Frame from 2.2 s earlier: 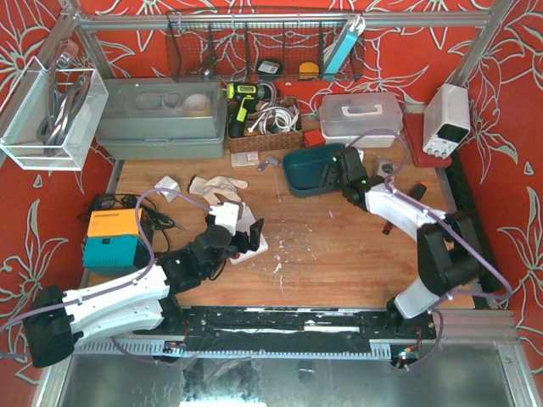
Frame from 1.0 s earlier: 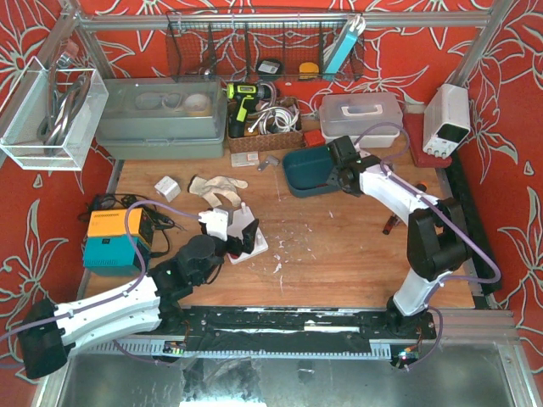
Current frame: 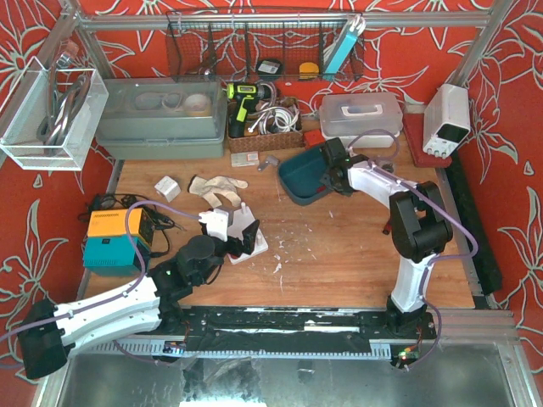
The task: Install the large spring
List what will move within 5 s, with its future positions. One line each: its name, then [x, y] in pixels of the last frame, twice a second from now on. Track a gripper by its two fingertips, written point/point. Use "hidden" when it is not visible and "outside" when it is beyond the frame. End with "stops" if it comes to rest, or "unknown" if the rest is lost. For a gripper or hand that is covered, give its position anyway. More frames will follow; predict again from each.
robot's left gripper: [227, 210]/[258, 221] [227, 210]/[258, 221] [227, 210]/[258, 221] [238, 213]/[267, 228] [242, 216]/[269, 232] [240, 215]/[268, 230] [239, 214]/[267, 229] [239, 214]/[267, 229] [238, 214]/[266, 228] [236, 213]/[265, 227] [232, 212]/[262, 225]
robot's right gripper: [334, 182]/[341, 186] [332, 179]/[336, 180] [329, 173]/[340, 174] [318, 164]/[329, 161] [313, 163]/[323, 157] [317, 166]/[327, 160] [318, 171]/[329, 164] [316, 176]/[327, 170] [317, 176]/[329, 170] [318, 173]/[326, 170] [313, 167]/[322, 163]

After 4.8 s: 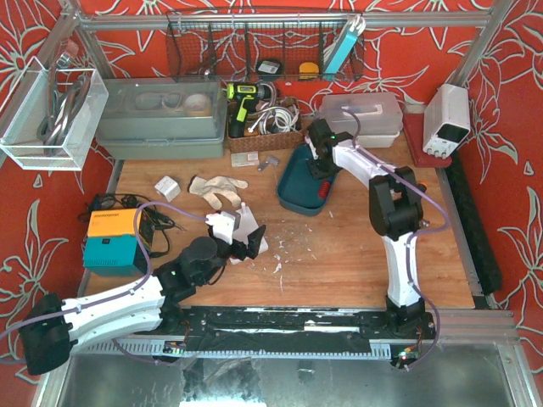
large red spring: hidden [288, 187] [292, 197] [285, 210] [277, 214] [273, 216] [268, 218] [253, 199] hidden hidden hidden
robot's left gripper: [235, 212]/[264, 226] [231, 211]/[261, 221] [240, 223]/[263, 227] [251, 218]/[273, 221] [261, 219]/[277, 219] [271, 218]/[282, 218] [271, 217]/[278, 218] [246, 196]/[255, 195] [237, 201]/[246, 200] stops
robot's right gripper: [318, 174]/[327, 171] [296, 184]/[304, 179] [289, 203]/[297, 196] [282, 218]/[289, 210] [273, 222]/[280, 213] [270, 224]/[276, 215] [268, 227]/[277, 213] [275, 220]/[300, 196] [292, 205]/[322, 189] stops

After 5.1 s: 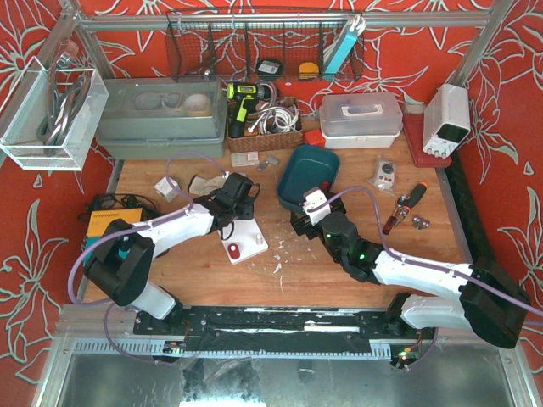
large red spring: [324, 189] [324, 189] hidden hidden hidden hidden hidden hidden hidden hidden [300, 204]
robot's left gripper: [238, 203]/[247, 203] [233, 198]/[254, 198] [226, 205]/[254, 206] [236, 209]/[261, 214] [237, 208]/[263, 215] [236, 207]/[262, 214] [234, 206]/[260, 213] [233, 206]/[260, 213] [232, 207]/[259, 214] [235, 204]/[262, 210] [243, 204]/[263, 208]
robot's right gripper: [291, 208]/[321, 191] [294, 207]/[323, 192] [316, 184]/[341, 182] [309, 182]/[322, 179] [313, 186]/[326, 185] [314, 192]/[328, 191] [313, 189]/[325, 190] [312, 186]/[320, 188] [308, 185]/[317, 186] [309, 179]/[319, 178] [291, 211]/[298, 204]

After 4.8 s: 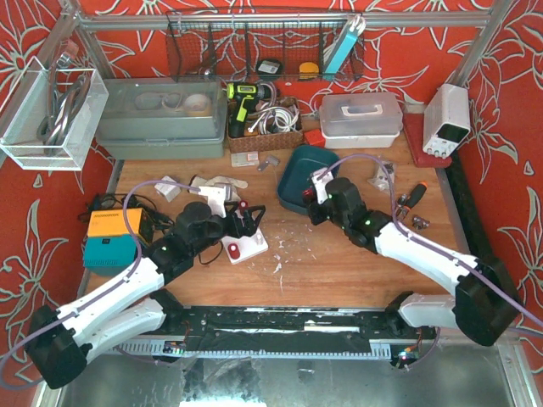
large red spring: [309, 195] [288, 217] [281, 220] [275, 222] [271, 222] [261, 217] hidden hidden hidden hidden hidden
robot's left gripper: [239, 204]/[264, 208] [255, 212]/[270, 214] [272, 222]/[280, 223] [276, 225]/[283, 225] [275, 225]/[280, 225] [253, 203]/[260, 204] [247, 224]/[256, 225] [252, 229]/[261, 231] [254, 229]/[263, 231] [256, 231]/[265, 233] [253, 230]/[269, 235]
robot's right gripper: [303, 198]/[312, 194] [280, 224]/[286, 215] [273, 227]/[279, 218] [271, 231]/[276, 221] [270, 231]/[277, 219] [276, 222]/[300, 197] [308, 202]/[340, 191] [313, 200]/[345, 192] stops

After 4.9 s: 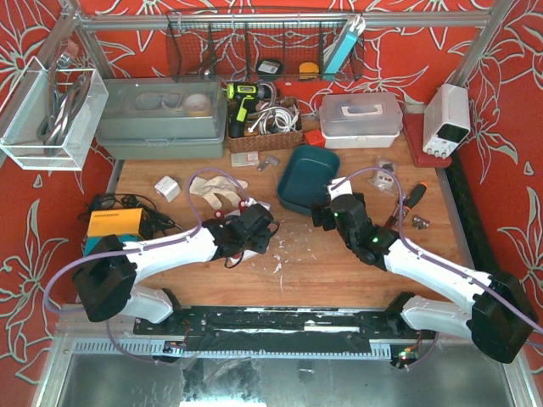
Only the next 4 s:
robot's left gripper: [255, 231]/[267, 235] [244, 203]/[274, 209] [197, 178]/[233, 181] [169, 194]/[203, 193] [177, 198]/[209, 200] [183, 197]/[214, 202] stops
robot's right gripper: [314, 202]/[346, 194] [323, 194]/[357, 188] [371, 169]/[408, 176] [385, 176]/[420, 181] [380, 179]/[413, 182] [378, 189]/[411, 191] [378, 196]/[409, 199] stops

